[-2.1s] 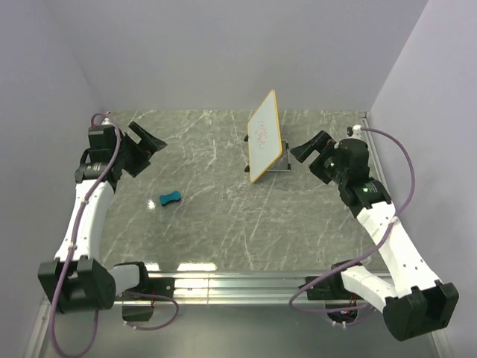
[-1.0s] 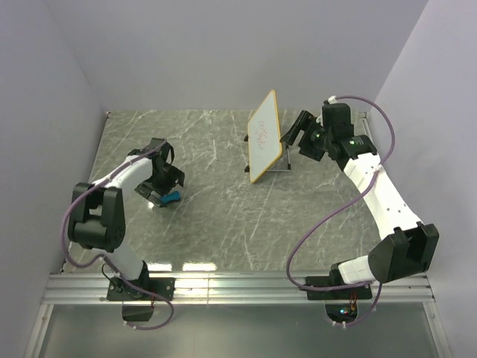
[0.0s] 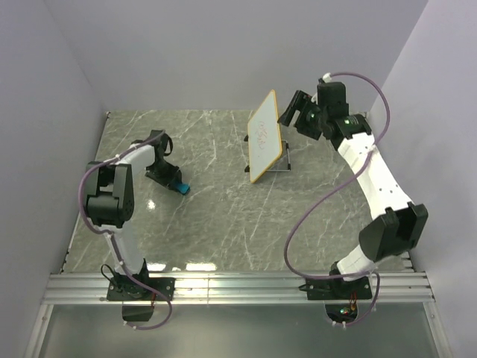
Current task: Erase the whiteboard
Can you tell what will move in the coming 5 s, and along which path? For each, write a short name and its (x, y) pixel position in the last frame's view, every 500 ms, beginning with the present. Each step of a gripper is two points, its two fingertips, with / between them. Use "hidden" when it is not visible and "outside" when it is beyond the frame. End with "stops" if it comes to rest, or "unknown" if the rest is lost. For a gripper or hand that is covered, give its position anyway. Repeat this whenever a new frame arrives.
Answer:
blue bone-shaped eraser: (180, 187) (210, 143) (253, 141) (263, 144) (263, 149) (256, 158) (264, 156) (258, 176) (261, 173) (268, 163) (265, 169)
yellow-framed whiteboard on stand: (265, 137) (266, 137) (269, 138) (270, 142) (271, 144) (272, 146) (273, 147) (275, 147) stops
robot's left gripper: (176, 189)/(180, 184) (209, 126)/(214, 122) (251, 138)/(257, 136) (268, 138)/(274, 136) (261, 150)/(266, 148) (258, 155)/(263, 153) (271, 149)/(276, 147) (257, 179)/(262, 177) (262, 170)/(267, 167) (270, 160)/(275, 157) (267, 168)/(271, 165)
robot's right gripper: (280, 120)/(299, 130) (273, 134)/(287, 140) (276, 137)/(280, 138) (276, 142)/(277, 143) (277, 145)/(277, 145) (278, 145)/(278, 145) (278, 146)/(278, 146) (280, 145)/(281, 145) stops

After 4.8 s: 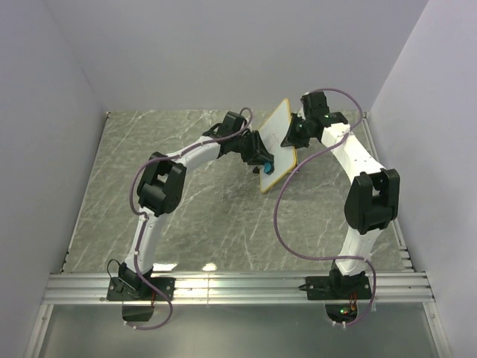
blue bone-shaped eraser: (268, 166) (259, 175) (270, 150) (272, 147) (258, 156) (249, 161) (265, 137) (253, 146) (239, 157) (259, 139) (252, 144)
yellow-framed whiteboard on stand: (277, 146) (278, 145) (275, 148) (273, 150) (272, 150) (271, 151) (262, 154) stops
robot's left gripper: (269, 165)/(273, 162) (260, 176)/(265, 174) (272, 147)/(276, 144) (275, 142)/(279, 139) (260, 156)/(264, 153) (250, 162)/(255, 160) (267, 135)/(271, 132) (259, 141)/(263, 138) (240, 157)/(245, 154) (260, 138)/(263, 135) (261, 135)/(264, 132)
robot's right gripper: (282, 145)/(282, 145) (283, 145)/(283, 145) (281, 148)/(282, 148) (278, 150)/(278, 151) (278, 151)/(278, 151) (276, 152)/(277, 152) (268, 155)/(268, 155) stops

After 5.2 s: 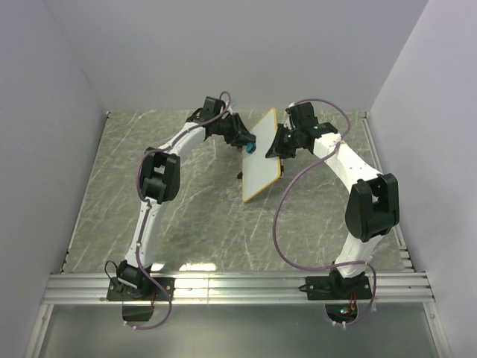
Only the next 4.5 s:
blue bone-shaped eraser: (250, 145) (243, 153) (228, 160) (209, 158) (196, 165) (189, 172) (187, 175) (185, 188) (184, 195) (184, 195)
yellow-framed whiteboard on stand: (261, 155) (262, 154) (252, 154) (241, 149) (241, 143) (246, 147) stops
robot's left gripper: (252, 145)/(255, 142) (245, 153)/(249, 150) (225, 153)/(230, 149) (211, 162)/(216, 158) (192, 162)/(198, 159) (188, 167)/(193, 164) (186, 172)/(191, 168) (171, 196)/(185, 189) (164, 191)/(182, 184) (163, 169)/(182, 158)
robot's right gripper: (266, 157)/(266, 157) (266, 156)/(266, 156) (253, 157)/(254, 157) (251, 144)/(251, 144) (247, 143)/(247, 143) (251, 146)/(251, 146) (243, 146)/(260, 148) (251, 133)/(275, 135) (272, 145)/(297, 148) (294, 166)/(315, 166)

